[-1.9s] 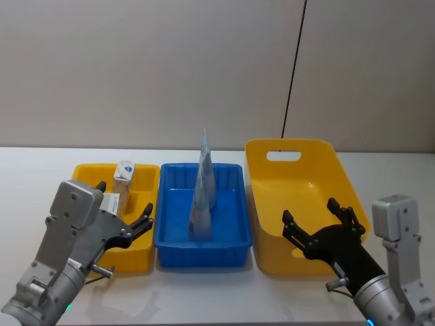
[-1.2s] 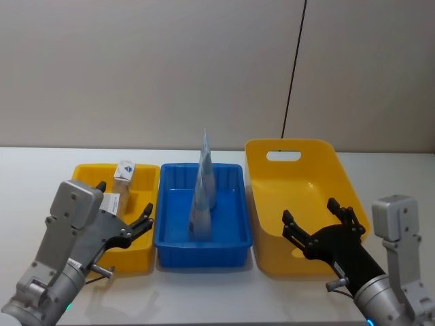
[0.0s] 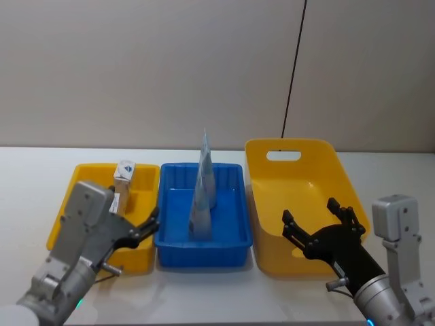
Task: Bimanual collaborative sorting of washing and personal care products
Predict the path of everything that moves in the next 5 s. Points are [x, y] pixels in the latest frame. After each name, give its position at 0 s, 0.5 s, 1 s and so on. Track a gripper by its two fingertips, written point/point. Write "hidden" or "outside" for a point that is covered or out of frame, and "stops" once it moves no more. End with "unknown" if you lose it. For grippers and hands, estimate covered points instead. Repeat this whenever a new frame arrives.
robot's left gripper: [114, 189]/[156, 209] [103, 153]/[145, 168] [86, 151]/[130, 160] [85, 147]/[128, 151] [88, 156]/[132, 156] [92, 174]/[135, 174] [95, 188]/[138, 188] [95, 197]/[138, 199] [92, 205]/[135, 206] [84, 211]/[127, 212] [80, 216]/[123, 217]

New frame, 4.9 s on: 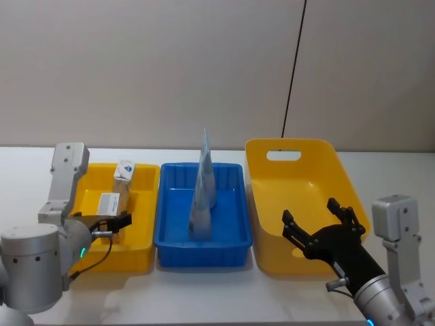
white box with pink leaf pattern: [110, 219] [110, 219] [110, 219] [108, 219] [104, 219] [95, 211] [83, 193] [91, 162] [105, 141] [132, 151] [165, 176]
robot's left gripper: [80, 216]/[123, 216] [84, 215]/[126, 215] [83, 217]/[124, 216] [86, 215]/[119, 213] [92, 217]/[109, 217] [86, 215]/[102, 216] [73, 186]/[90, 189] [77, 144]/[94, 151] [96, 131]/[112, 141] [125, 138]/[137, 151] [160, 160]/[169, 175]

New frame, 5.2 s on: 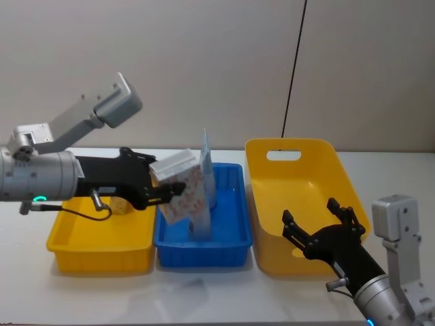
white box with pink leaf pattern: [179, 187] [207, 212] [208, 225] [194, 234] [188, 236] [185, 237] stops
robot's left gripper: [174, 172]/[182, 187] [204, 196]/[209, 213] [205, 209]/[208, 226] [191, 218]/[195, 236] [184, 220]/[187, 238] stops
robot's right gripper: [285, 213]/[329, 199] [285, 213]/[329, 199] [285, 213]/[329, 199] [285, 213]/[329, 199] [285, 213]/[329, 199] [282, 208]/[324, 192] [272, 203]/[309, 180] [263, 211]/[292, 182] [257, 223]/[278, 192] [246, 240]/[261, 204] [233, 254]/[244, 213]

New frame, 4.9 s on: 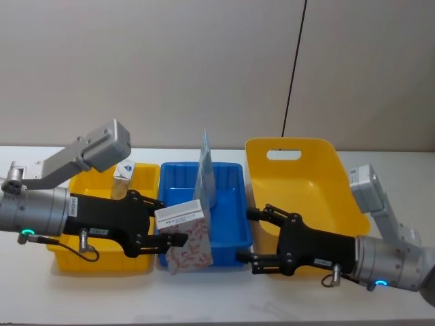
white box with pink leaf pattern: [184, 237] [184, 237] [184, 237] [184, 237] [184, 237] [185, 237] [187, 236] [189, 235] [204, 231] [233, 221] [266, 199]
robot's left gripper: [182, 221]/[185, 238] [182, 221]/[185, 238] [182, 221]/[185, 238] [182, 221]/[185, 238] [182, 221]/[185, 238] [182, 220]/[185, 238] [182, 220]/[185, 238] [181, 212]/[187, 249] [179, 208]/[187, 253] stops
robot's right gripper: [236, 252]/[247, 211] [224, 259]/[232, 216] [212, 261]/[217, 218] [198, 261]/[202, 217] [187, 264]/[190, 220] [177, 257]/[180, 224] [175, 250]/[177, 232] [178, 252]/[179, 234] [195, 249]/[196, 231] [225, 237]/[227, 221] [257, 212]/[262, 198]

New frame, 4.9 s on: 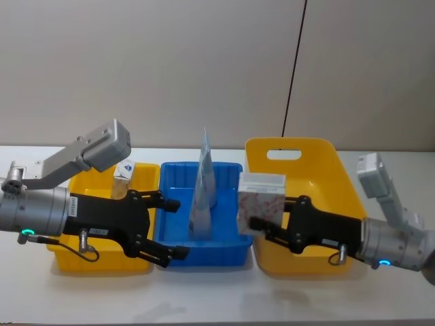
white box with pink leaf pattern: [261, 204] [284, 182] [301, 163] [303, 152] [298, 154] [293, 174] [288, 196] [282, 224] stops
robot's right gripper: [251, 219]/[255, 204] [277, 192]/[284, 180] [291, 175]/[301, 166] [296, 162]/[308, 155] [290, 153]/[303, 148] [284, 150]/[297, 145] [280, 147]/[303, 140] [275, 143]/[310, 133] [269, 140]/[306, 130] [267, 156]/[305, 147] [261, 181]/[303, 173]

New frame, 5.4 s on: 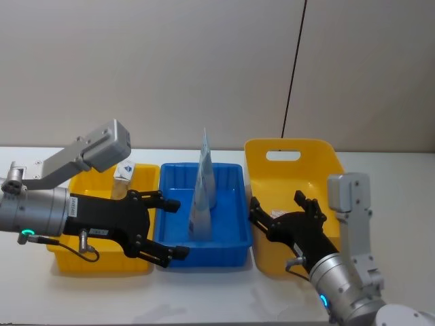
light blue stand-up pouch: [200, 206] [200, 206] [200, 206] [200, 206] [200, 206] [200, 206] [200, 206] [200, 206] [201, 205] [203, 204] [210, 201]
robot's right gripper: [252, 200]/[296, 192] [237, 214]/[279, 203] [217, 215]/[255, 199] [201, 208]/[237, 190] [189, 204]/[224, 185] [184, 196]/[220, 178] [178, 193]/[215, 175] [177, 191]/[214, 174] [183, 186]/[211, 174] [196, 181]/[206, 176] [210, 177]/[212, 177]

